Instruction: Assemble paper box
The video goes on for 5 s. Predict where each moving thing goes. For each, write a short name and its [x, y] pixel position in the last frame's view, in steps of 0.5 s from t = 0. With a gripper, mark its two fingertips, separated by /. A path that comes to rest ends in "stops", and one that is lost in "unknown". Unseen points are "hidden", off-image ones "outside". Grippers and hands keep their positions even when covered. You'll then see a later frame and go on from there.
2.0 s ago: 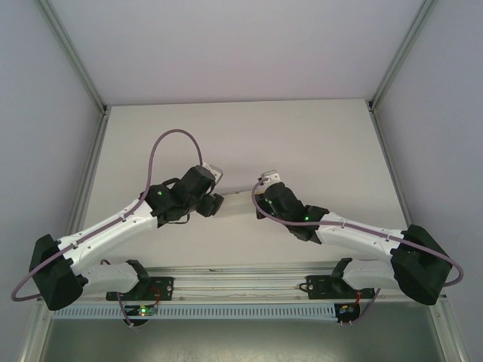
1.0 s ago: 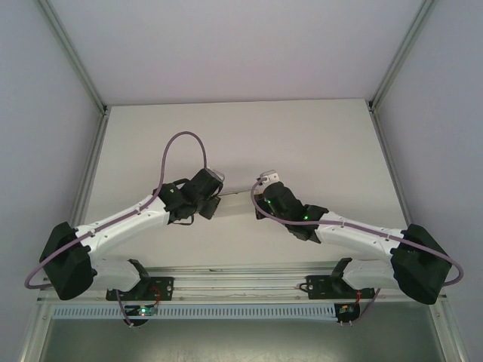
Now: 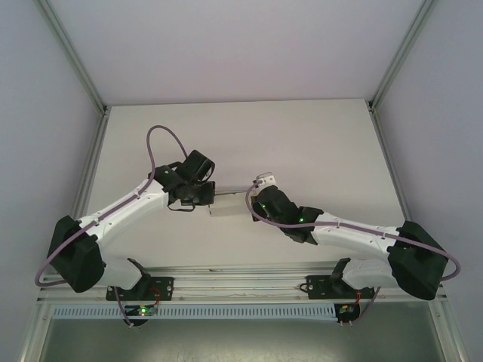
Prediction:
white paper box: [231, 202] [230, 202] [230, 201] [229, 201] [229, 201] [230, 201] [233, 200] [237, 200] [241, 200] [244, 202] [248, 201]
robot's left gripper: [210, 196]/[210, 196] [210, 196]/[211, 196] [210, 196]/[210, 196] [209, 197]/[209, 197] [209, 195]/[209, 195] [209, 198]/[209, 198] [210, 201]/[210, 201] [211, 197]/[211, 197] [219, 196]/[219, 196] [223, 197]/[223, 197] [226, 198]/[226, 198]
robot's right gripper: [253, 196]/[253, 196] [253, 196]/[253, 196] [252, 195]/[252, 195] [252, 195]/[252, 195] [251, 195]/[251, 195] [251, 194]/[251, 194] [251, 195]/[252, 195] [245, 201]/[254, 197] [240, 201]/[263, 192] [259, 185]/[282, 185] [265, 189]/[283, 192]

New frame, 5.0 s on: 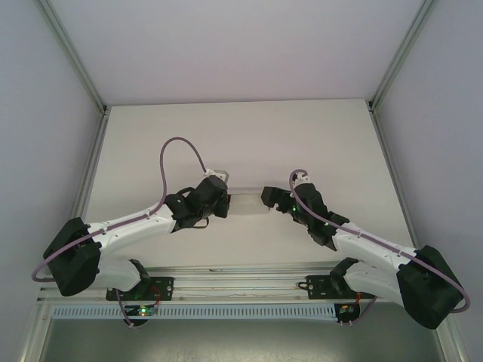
robot's left gripper: [226, 198]/[226, 198] [227, 198]/[227, 198] [225, 199]/[230, 200] [216, 203]/[241, 211] [210, 191]/[233, 184] [223, 193]/[235, 187] [232, 186]/[235, 184] stops
robot's right gripper: [265, 189]/[283, 192] [267, 193]/[274, 196] [269, 192]/[272, 194] [271, 192]/[274, 194] [270, 193]/[273, 194] [271, 194]/[273, 195] [271, 193]/[273, 194] [268, 193]/[271, 194] [268, 195]/[275, 196] [271, 192]/[276, 193] [268, 197]/[271, 197]

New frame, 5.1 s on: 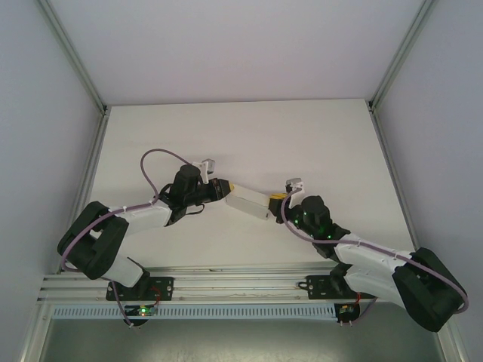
white paper box: [249, 201] [248, 200] [247, 200] [248, 199] [248, 199] [250, 199] [255, 203] stops
robot's left gripper: [230, 186]/[232, 186] [229, 184]/[230, 183] [229, 183]/[231, 183] [230, 182]/[231, 182] [232, 181]/[232, 181] [234, 182]/[238, 180] [228, 190]/[241, 186] [213, 175]/[235, 172] [167, 175]/[197, 171] [159, 187]/[189, 185] [159, 193]/[188, 191]
robot's right gripper: [268, 198]/[271, 197] [266, 199]/[266, 199] [264, 200]/[265, 200] [265, 200]/[265, 199] [266, 200]/[266, 200] [265, 199]/[267, 198] [264, 198]/[273, 194] [265, 193]/[288, 187] [253, 206]/[262, 179] [256, 217]/[256, 191] [258, 211]/[258, 201]

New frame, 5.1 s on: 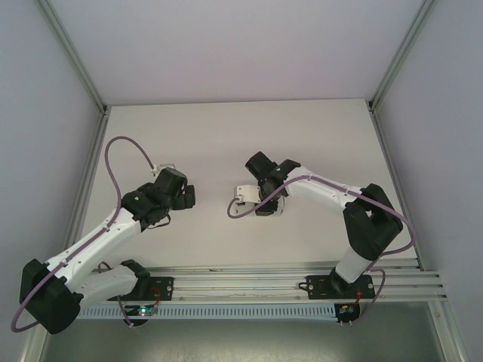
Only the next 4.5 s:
white paper box: [259, 201] [253, 197] [248, 192] [243, 188] stops
robot's left gripper: [160, 193]/[188, 190] [157, 197]/[185, 193] [158, 198]/[186, 193] [158, 198]/[186, 193] [157, 198]/[185, 192] [154, 180]/[183, 176] [134, 177]/[162, 174] [137, 178]/[164, 176] [141, 164]/[167, 162] [141, 165]/[166, 163]
robot's right gripper: [258, 209]/[258, 200] [249, 189]/[250, 180] [241, 185]/[241, 177] [244, 194]/[243, 180] [240, 207]/[239, 181] [258, 165]/[282, 145] [313, 168]/[340, 165] [311, 174]/[337, 171] [313, 160]/[339, 159] [314, 162]/[340, 161]

